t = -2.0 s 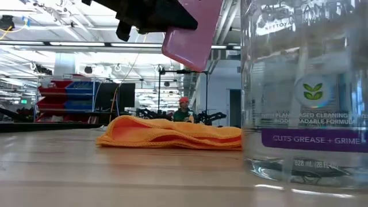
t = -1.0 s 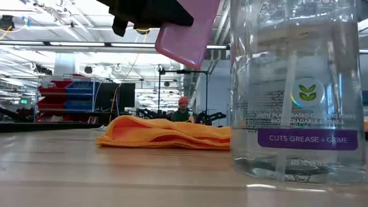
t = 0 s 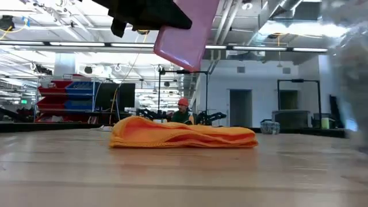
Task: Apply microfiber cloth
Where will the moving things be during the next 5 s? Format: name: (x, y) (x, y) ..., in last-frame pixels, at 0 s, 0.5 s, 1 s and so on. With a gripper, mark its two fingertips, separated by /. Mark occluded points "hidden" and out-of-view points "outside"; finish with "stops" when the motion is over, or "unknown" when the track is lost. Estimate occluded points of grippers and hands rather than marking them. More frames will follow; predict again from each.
pink smartphone: (190, 20) (187, 22) (187, 21) (186, 22) (186, 23) (187, 23) (187, 24) stops
clear spray bottle: (365, 60) (348, 60) (322, 62) (317, 62) (316, 62) (316, 62) (316, 62) (320, 63) stops
left gripper: (191, 25)/(189, 27) (189, 27)/(186, 29) (189, 26)/(186, 28) (188, 27)/(185, 28) (187, 28)/(185, 29) (188, 29)/(185, 30) stops

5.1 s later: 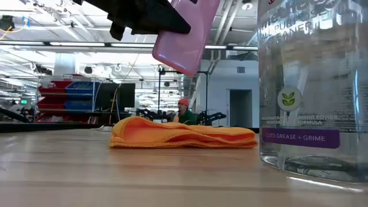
pink smartphone: (189, 25) (189, 25) (190, 26) (190, 27) (190, 28) (194, 16) (198, 4) (199, 1) (198, 2) (194, 12) (180, 50)
clear spray bottle: (322, 63) (322, 63) (317, 63) (311, 63) (311, 63) (311, 63) (311, 63) (323, 63) (342, 62) (343, 61) (323, 59)
left gripper: (190, 30)/(187, 32) (190, 30)/(187, 32) (191, 31)/(188, 33) (191, 32)/(189, 34) (192, 33)/(189, 35) (196, 22)/(193, 24) (201, 7)/(198, 8) (202, 2)/(199, 4) (201, 3)/(198, 4) (198, 14)/(195, 16) (184, 55)/(181, 56)

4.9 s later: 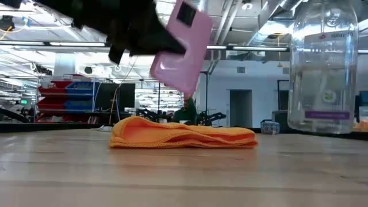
pink smartphone: (182, 47) (176, 63) (169, 79) (163, 92) (158, 92) (153, 92) (149, 92) (151, 92) (176, 87) (182, 88) (183, 90)
clear spray bottle: (323, 58) (323, 65) (323, 72) (323, 78) (320, 78) (317, 78) (312, 79) (295, 81) (292, 82) stops
orange microfiber cloth: (182, 135) (186, 135) (190, 135) (192, 135) (191, 135) (190, 135) (189, 135) (190, 135) (204, 136) (204, 133) (200, 130)
left gripper: (185, 52)/(182, 53) (178, 69)/(176, 70) (172, 87)/(169, 87) (165, 102)/(163, 102) (161, 103)/(159, 103) (156, 105)/(154, 105) (153, 106)/(151, 106) (155, 106)/(153, 106) (177, 101)/(175, 101) (183, 100)/(181, 100) (183, 101)/(181, 101)
right gripper: outside outside outside outside outside outside (330, 105)/(343, 26) (315, 95)/(330, 20) (281, 123)/(294, 102) (263, 131)/(273, 127) (251, 132)/(257, 132)

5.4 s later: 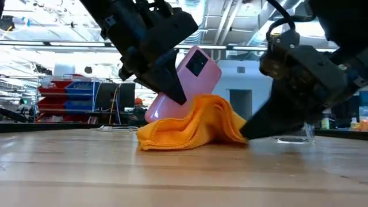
pink smartphone: (183, 91) (182, 91) (181, 90) (180, 89) (187, 82) (193, 76) stops
orange microfiber cloth: (197, 126) (198, 130) (199, 131) (196, 127) (200, 108) (207, 95) (207, 92) (206, 95) (206, 103) (205, 112) (209, 103)
left gripper: (184, 102)/(182, 102) (183, 102)/(181, 102) (182, 102)/(180, 102) (180, 103)/(178, 103) (185, 101)/(182, 100) (187, 96)/(185, 96) stops
right gripper: (241, 132)/(244, 136) (256, 142)/(260, 139) (265, 148)/(264, 128) (247, 127)/(247, 115) (214, 66)/(216, 68) (203, 32)/(205, 36) (206, 27)/(210, 31) (205, 31)/(209, 35) (201, 46)/(204, 50) (195, 62)/(198, 68) (207, 47)/(211, 53)

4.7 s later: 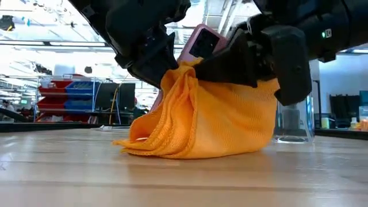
pink smartphone: (193, 78) (193, 76) (192, 76) (189, 77) (190, 77) (196, 75) (204, 63) (211, 46) (218, 30) (219, 23) (217, 29)
orange microfiber cloth: (205, 116) (211, 101) (213, 108) (212, 104) (208, 94) (214, 117) (215, 122) (212, 111) (209, 101) (205, 92) (220, 100)
left gripper: (187, 95)/(185, 95) (188, 95)/(186, 94) (187, 95)/(184, 95) (184, 96)/(182, 95) (185, 96)/(183, 95) (194, 94)/(191, 94) (205, 79)/(201, 80) (216, 57)/(212, 58) (225, 37)/(221, 38) (225, 30)/(221, 32) (224, 38)/(221, 39)
right gripper: (193, 68)/(196, 75) (214, 43)/(218, 48) (221, 54)/(225, 59) (208, 49)/(212, 54) (194, 30)/(199, 35) (214, 79)/(219, 85) (221, 93)/(226, 99) (212, 71)/(217, 76) (205, 50)/(210, 55) (206, 30)/(212, 37) (231, 43)/(236, 50)

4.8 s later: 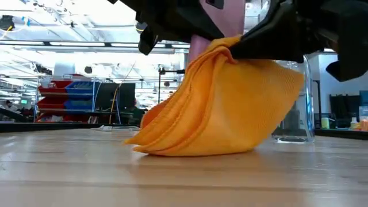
pink smartphone: (217, 30) (216, 29) (209, 28) (209, 27) (208, 26) (203, 28) (200, 31) (197, 36) (195, 31) (197, 28) (202, 24)
orange microfiber cloth: (219, 103) (223, 97) (228, 70) (230, 68) (232, 66) (229, 57) (223, 50) (217, 45) (224, 63) (229, 59) (229, 54)
left gripper: (225, 39)/(221, 40) (224, 36)/(220, 37) (216, 36)/(212, 37) (215, 36)/(212, 37) (215, 35)/(212, 36) (209, 38)/(206, 39) (204, 42)/(201, 43) (200, 47)/(197, 48) (198, 42)/(194, 43) (201, 38)/(197, 39) (206, 32)/(203, 33)
right gripper: (228, 48)/(232, 55) (236, 36)/(240, 43) (224, 3)/(228, 10) (231, 2)/(235, 8) (238, 1)/(242, 7) outside outside outside (241, 0)/(246, 3) outside outside

